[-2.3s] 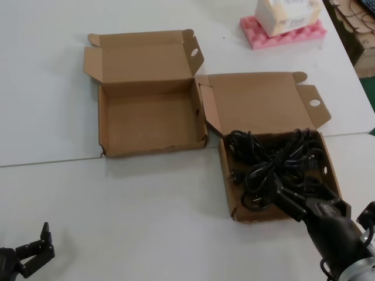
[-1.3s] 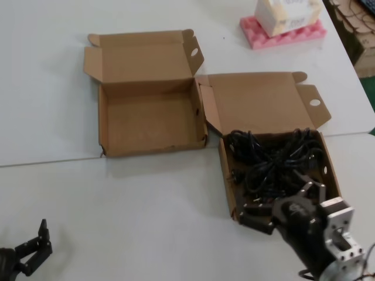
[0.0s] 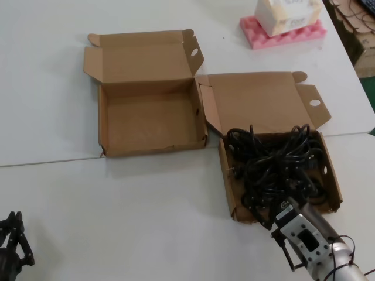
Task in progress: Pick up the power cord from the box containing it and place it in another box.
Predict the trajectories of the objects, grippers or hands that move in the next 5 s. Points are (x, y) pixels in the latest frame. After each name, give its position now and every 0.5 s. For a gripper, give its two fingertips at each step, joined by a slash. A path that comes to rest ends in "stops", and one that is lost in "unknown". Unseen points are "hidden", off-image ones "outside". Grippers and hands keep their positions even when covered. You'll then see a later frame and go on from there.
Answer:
black bundled power cord: (273, 159) (271, 152) (265, 145) (235, 109) (180, 75) (155, 94) (155, 92) (154, 91) (165, 148) (167, 163) (166, 163)
robot's right gripper: (251, 185)/(279, 161) (252, 178)/(266, 165) (256, 169)/(261, 164) (239, 116)/(245, 111) (167, 91)/(171, 85) (150, 116)/(152, 111) (160, 108)/(163, 100) (163, 68)/(184, 48) (160, 34)/(211, 10) (169, 10)/outside (152, 120)/(203, 105)

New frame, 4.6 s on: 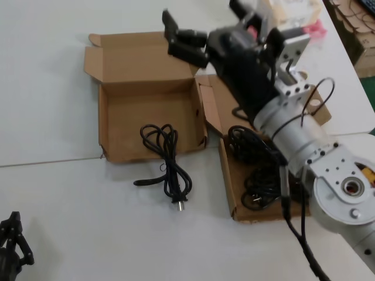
black bundled power cord: (166, 163) (166, 163) (166, 163) (166, 162) (166, 158) (164, 151) (157, 102) (150, 82) (158, 94) (161, 101) (163, 101)
open brown cardboard box: (149, 97) (149, 97) (149, 97) (149, 97) (144, 93) stops
robot's right gripper: (168, 23)/(231, 8) (149, 136)/(198, 121) (146, 165)/(189, 160) (147, 163)/(180, 161) (155, 160)/(171, 159) (162, 153)/(167, 152) (157, 102)/(162, 101) (144, 86)/(148, 86) (157, 97)/(162, 96) (154, 102)/(169, 100) (137, 64)/(172, 58)

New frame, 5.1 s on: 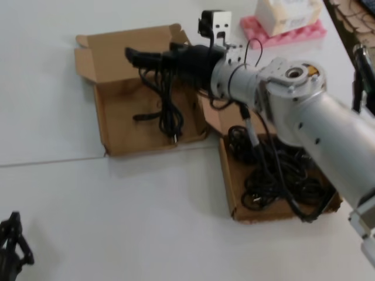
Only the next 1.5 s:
robot's left gripper: (32, 203)/(38, 203) (32, 203)/(39, 203) (24, 204)/(46, 204) (13, 207)/(54, 206)
robot's right gripper: (129, 49)/(167, 42) (112, 18)/(163, 9) (144, 54)/(194, 49) (179, 89)/(227, 89)

